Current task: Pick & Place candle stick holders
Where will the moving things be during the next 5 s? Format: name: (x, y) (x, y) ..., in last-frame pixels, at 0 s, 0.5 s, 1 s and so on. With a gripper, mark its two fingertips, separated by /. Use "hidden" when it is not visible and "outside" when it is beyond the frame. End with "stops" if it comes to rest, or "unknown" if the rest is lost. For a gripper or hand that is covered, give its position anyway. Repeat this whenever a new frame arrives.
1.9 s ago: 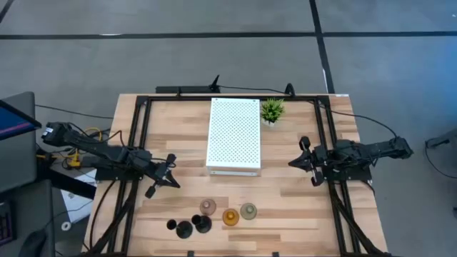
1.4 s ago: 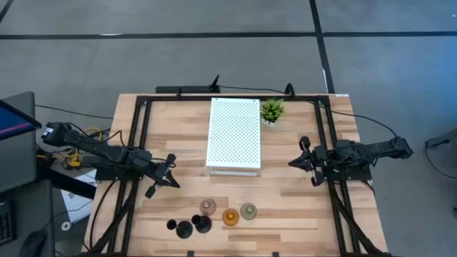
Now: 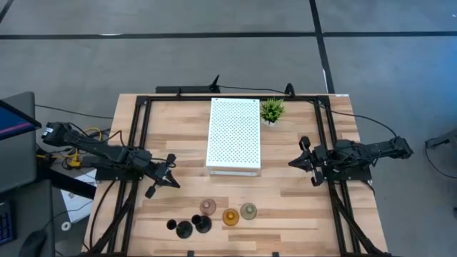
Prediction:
robot's left gripper: (180, 187)/(180, 188) (180, 187)/(180, 187) (181, 187)/(180, 187) (181, 186)/(181, 186) (170, 200)/(170, 200) (166, 208)/(166, 208) (172, 209)/(170, 210) (177, 211)/(172, 215) (184, 219)/(177, 225) (186, 225)/(178, 231) (185, 225)/(178, 231)

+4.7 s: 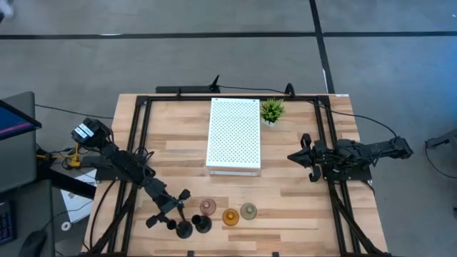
robot's left gripper: (185, 225)/(178, 231) (185, 225)/(178, 231) (183, 225)/(178, 229) (180, 226)/(176, 228) (194, 204)/(193, 205) (200, 201)/(199, 203) (203, 198)/(197, 206) (205, 194)/(199, 206) (211, 201)/(205, 212) stops

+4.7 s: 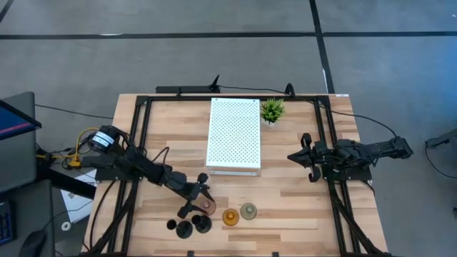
pink glass candle holder: (208, 206) (208, 206) (209, 203) (207, 193) (205, 183) (203, 173) (224, 128) (236, 107) (233, 103) stops
robot's left gripper: (214, 202)/(208, 213) (214, 203)/(208, 212) (214, 201)/(211, 208) (210, 195)/(207, 202) (204, 183)/(201, 190) (207, 165)/(206, 172) (227, 118)/(228, 124) (238, 100)/(241, 105) (235, 93)/(239, 98) (236, 97)/(240, 101) (234, 97)/(238, 102)

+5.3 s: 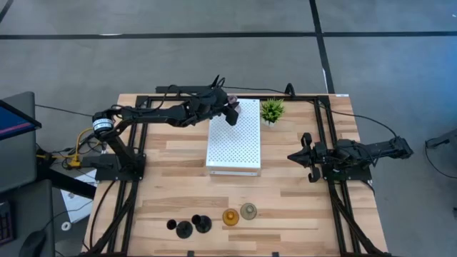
robot's left gripper: (233, 98)/(237, 102) (235, 100)/(239, 104) (235, 100)/(239, 104) (235, 99)/(240, 104) (234, 93)/(241, 100) (229, 89)/(233, 98) (206, 130)/(206, 130) (187, 173)/(187, 173) (172, 203)/(172, 204) (174, 207)/(174, 207) (178, 211)/(177, 212)

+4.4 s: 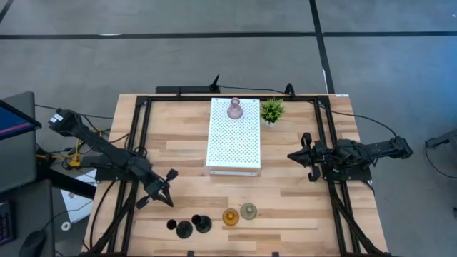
tall black candlestick holder: (180, 228) (180, 228) (180, 228) (180, 228) (180, 228) (181, 228) (181, 228) (180, 228) (180, 225) (183, 207) (186, 189)
robot's left gripper: (173, 206)/(173, 206) (178, 210)/(177, 211) (181, 214)/(177, 217) (182, 219)/(176, 223) (181, 220)/(175, 225) (186, 226)/(180, 231) (188, 228)/(182, 233) (180, 228)/(177, 230) (182, 227)/(181, 228) (187, 215)/(186, 216) (185, 189)/(185, 190)

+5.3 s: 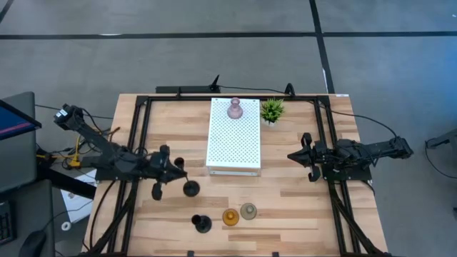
tall black candlestick holder: (187, 178) (197, 152) (212, 130) (217, 119) (221, 114) (222, 114) (221, 115) stops
robot's left gripper: (187, 173)/(187, 174) (197, 146)/(197, 147) (213, 123)/(214, 124) (220, 112)/(220, 112) (220, 108)/(220, 109) (223, 108)/(223, 109) (222, 108)/(223, 110) (221, 110)/(222, 114) (215, 107)/(218, 115) (207, 127)/(206, 135) (203, 157)/(203, 157)

